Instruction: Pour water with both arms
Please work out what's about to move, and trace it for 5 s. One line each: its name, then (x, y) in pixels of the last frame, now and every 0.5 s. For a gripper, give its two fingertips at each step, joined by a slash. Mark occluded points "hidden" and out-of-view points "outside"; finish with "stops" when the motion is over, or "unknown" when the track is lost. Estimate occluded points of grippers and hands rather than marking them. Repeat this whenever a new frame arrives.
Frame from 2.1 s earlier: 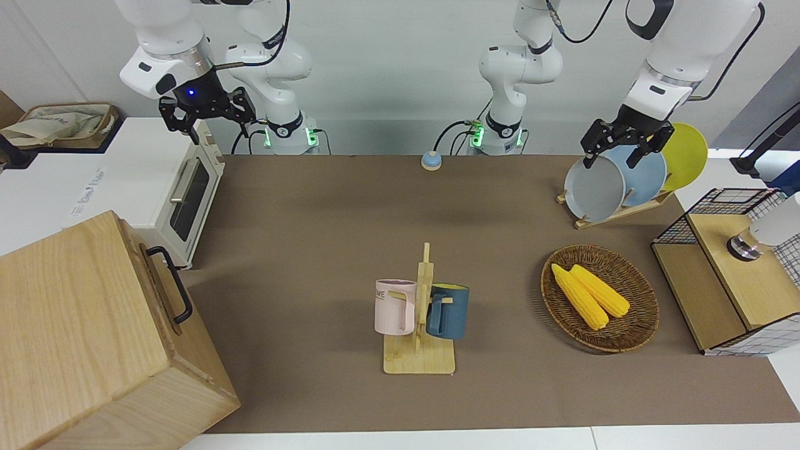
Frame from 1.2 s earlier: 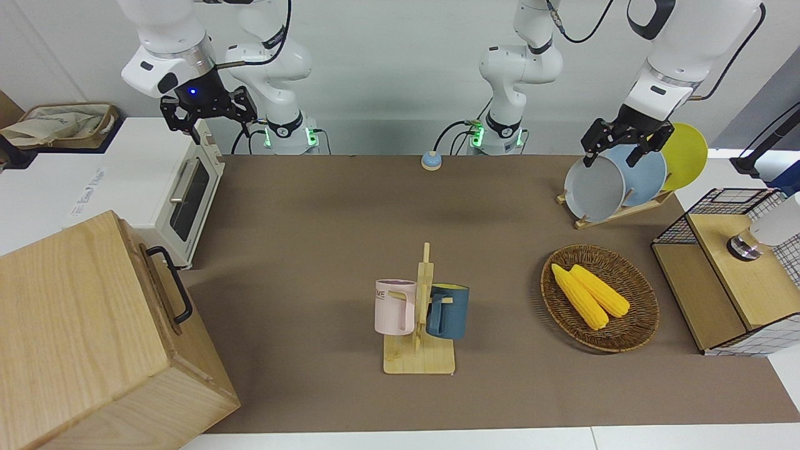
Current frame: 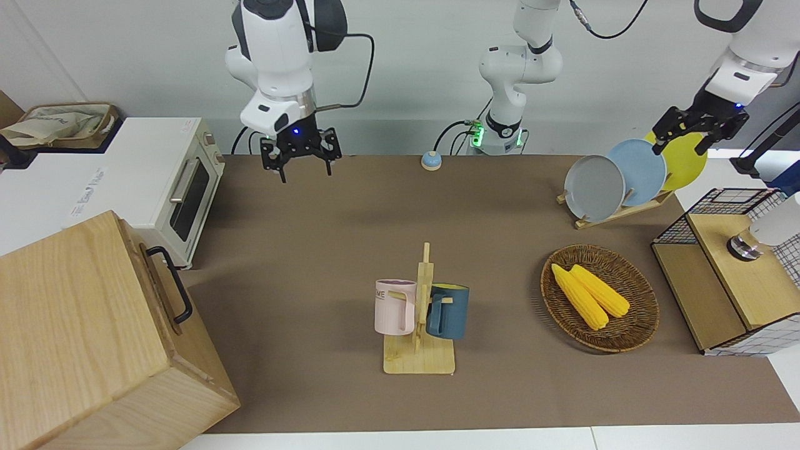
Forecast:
left gripper: (284, 183)/(330, 175) (310, 211)/(354, 202) (327, 242)/(368, 233) (339, 264)/(380, 252) (348, 284)/(387, 272) (354, 296)/(386, 284) (364, 300)/(380, 290) (369, 301)/(377, 293) (369, 301)/(376, 293) (366, 303)/(372, 295) (361, 306)/(368, 297)
right gripper: (655, 154)/(698, 154) (693, 142)/(735, 144) (726, 146)/(765, 151) (747, 169)/(784, 174) (755, 187)/(792, 192) (754, 202)/(790, 206) (750, 217)/(787, 218) (749, 226)/(783, 227) (749, 229)/(779, 231) (750, 233)/(775, 234) (753, 238)/(770, 236)

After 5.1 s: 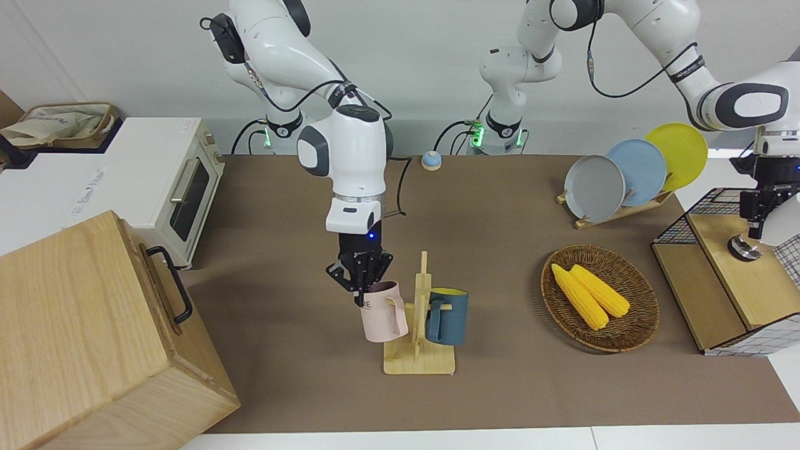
pink mug: (384, 311) (372, 314) (360, 316) (337, 315) (328, 314) (319, 303) (368, 252) (419, 204) (453, 220) (472, 226) (481, 226)
white bottle with metal cap: (775, 225) (782, 221) (788, 217) (794, 211) (795, 207) (795, 205) (761, 195) (722, 184) (666, 173) (629, 172) (601, 177)
left gripper: (360, 306)/(366, 297) (348, 308)/(354, 299) (335, 310)/(341, 301) (312, 309)/(319, 300) (301, 307)/(308, 299) (293, 297)/(299, 288) (353, 244)/(358, 238) (415, 194)/(420, 190) (453, 210)/(457, 205) (471, 216)/(476, 211) (480, 216)/(485, 211)
right gripper: (754, 239)/(769, 236) (764, 234)/(777, 232) (774, 229)/(786, 227) (781, 222)/(792, 219) (782, 219)/(794, 216) (784, 216)/(795, 214) (740, 209)/(754, 206) (692, 202)/(710, 198) (638, 191)/(655, 187) (602, 188)/(619, 185) (575, 192)/(594, 190)

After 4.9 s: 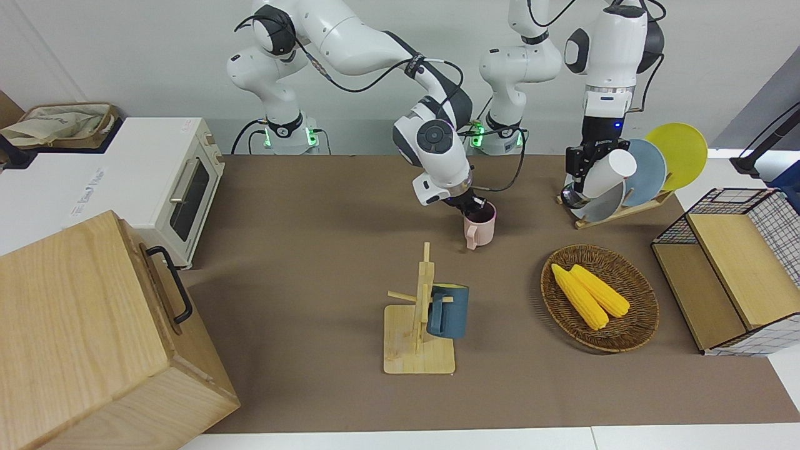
white bottle with metal cap: (602, 176) (595, 179) (591, 180) (578, 179) (549, 174) (520, 169) (505, 167) (500, 173) (497, 176) (496, 181) (496, 187)
left gripper: (479, 215)/(484, 210) (485, 222)/(491, 216) (488, 221)/(497, 212) (462, 213)/(474, 204) (362, 201)/(389, 194) (263, 189)/(304, 185) (205, 177)/(255, 173) (182, 159)/(234, 154) (178, 144)/(231, 140) (181, 141)/(235, 137) (187, 142)/(239, 137)
right gripper: (576, 191)/(595, 190) (568, 193)/(587, 192) (564, 194)/(584, 193) (552, 192)/(573, 191) (526, 185)/(547, 184) (499, 177)/(522, 177) (485, 175)/(509, 175) (481, 179)/(506, 179) (478, 181)/(504, 181) stops

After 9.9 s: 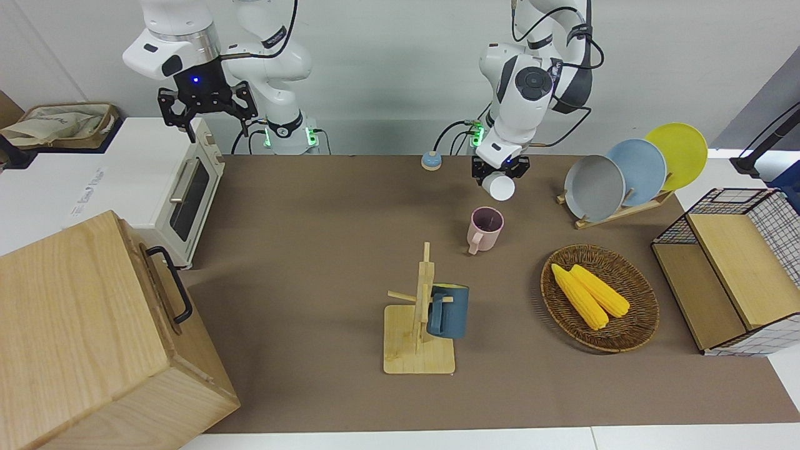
white bottle with metal cap: (499, 185) (497, 187) (510, 191) (538, 196) (619, 200) (638, 199) (701, 193) (768, 194) (779, 205) (782, 214) (783, 224)
right gripper: (480, 185)/(505, 184) (478, 188)/(503, 187) (489, 196)/(512, 195) (513, 203)/(536, 201) (591, 214)/(610, 211) (610, 214)/(628, 211) (670, 213)/(689, 209) (742, 210)/(759, 208) (756, 220)/(773, 216) (760, 229)/(775, 226) (762, 239)/(777, 235)

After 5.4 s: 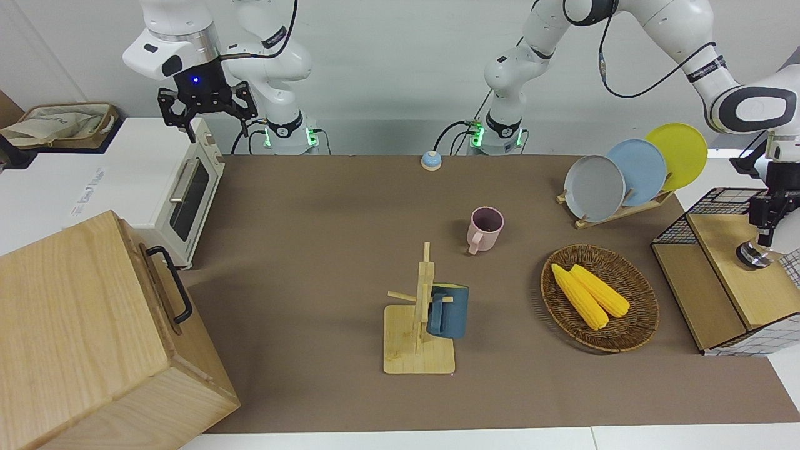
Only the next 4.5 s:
right gripper: (764, 246)/(779, 243) (762, 248)/(778, 244) (761, 249)/(778, 245) (760, 246)/(782, 245) (767, 239)/(793, 237) (767, 236)/(796, 234) (762, 232)/(795, 231) (753, 220)/(789, 220) (735, 194)/(773, 194) (702, 180)/(745, 177)

